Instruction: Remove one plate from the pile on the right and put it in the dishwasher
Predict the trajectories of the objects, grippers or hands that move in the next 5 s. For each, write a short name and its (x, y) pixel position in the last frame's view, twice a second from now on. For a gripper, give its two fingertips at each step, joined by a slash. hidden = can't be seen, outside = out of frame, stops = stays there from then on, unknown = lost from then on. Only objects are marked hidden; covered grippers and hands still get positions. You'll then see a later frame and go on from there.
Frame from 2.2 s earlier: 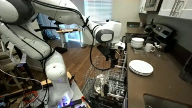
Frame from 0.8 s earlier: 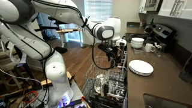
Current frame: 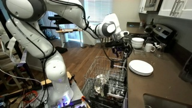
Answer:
gripper: (128, 57)/(119, 57) (132, 55)/(123, 57) (135, 55)/(126, 58) (132, 55)/(123, 58) (132, 56)/(124, 60) (134, 59)/(126, 63) (137, 59)/(130, 63) (137, 59)/(129, 62) (136, 58)/(128, 62) (136, 59)/(128, 62) (137, 60)/(129, 63)

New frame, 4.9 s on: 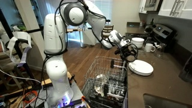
white plate: (141, 67) (141, 67) (142, 67) (143, 67) (144, 67) (145, 67) (146, 67) stops
gripper: (137, 59)/(129, 63) (137, 60)/(129, 64) (137, 61)/(130, 64) (138, 61)/(131, 64) (138, 62)/(132, 65) (136, 64)/(133, 65) (136, 64)/(133, 65) (136, 64)/(134, 65) (138, 64)/(134, 66) (136, 65)/(136, 65) (136, 63)/(135, 64)

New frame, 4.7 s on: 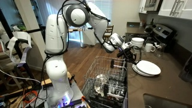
gripper: (136, 65)/(136, 65) (135, 63)/(135, 63) (133, 59)/(133, 60) (135, 59)/(131, 61) (137, 59)/(131, 63) (137, 61)/(133, 63) (137, 60)/(131, 63) (136, 61)/(133, 62) (136, 62)/(132, 64) (135, 64)/(134, 64) (135, 63)/(135, 64)

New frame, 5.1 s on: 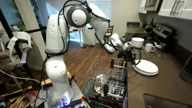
white plate: (146, 66) (143, 64) (142, 63) (142, 63) (142, 63) (143, 63) (143, 63) (142, 63) (142, 63) (141, 62) (140, 61)
gripper: (135, 63)/(135, 64) (133, 61)/(133, 62) (131, 60)/(131, 60) (131, 60)/(131, 60) (132, 60)/(132, 60) (133, 59)/(133, 60) (133, 59)/(132, 59) (132, 59)/(132, 59) (132, 59)/(132, 59) (131, 58)/(130, 59) (130, 57)/(130, 58)

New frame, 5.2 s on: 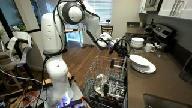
white plate: (140, 60) (139, 60) (137, 60) (134, 60) (132, 58) (129, 57) (124, 55) (122, 55) (120, 56) (117, 56) (115, 57)
gripper: (130, 57)/(130, 57) (129, 56)/(129, 56) (127, 57)/(127, 57) (124, 56)/(124, 57) (123, 56)/(122, 56) (120, 55)/(119, 55) (115, 53)/(115, 53) (114, 52)/(114, 53) (112, 54)/(112, 54) (110, 54)/(109, 55) (108, 54)/(107, 55)

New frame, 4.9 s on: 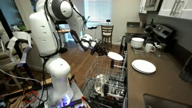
white plate: (115, 56) (114, 57) (112, 58) (111, 60) (112, 60) (110, 62) (107, 64) (105, 64) (106, 63) (106, 61) (106, 60)
gripper: (108, 54)/(107, 55) (106, 55)/(106, 55) (106, 56)/(106, 56) (105, 57)/(105, 57) (107, 57)/(106, 58) (108, 57)/(107, 57) (105, 61)/(104, 61) (102, 61)/(101, 61) (103, 60)/(103, 60) (103, 57)/(102, 57) (103, 56)/(103, 56)

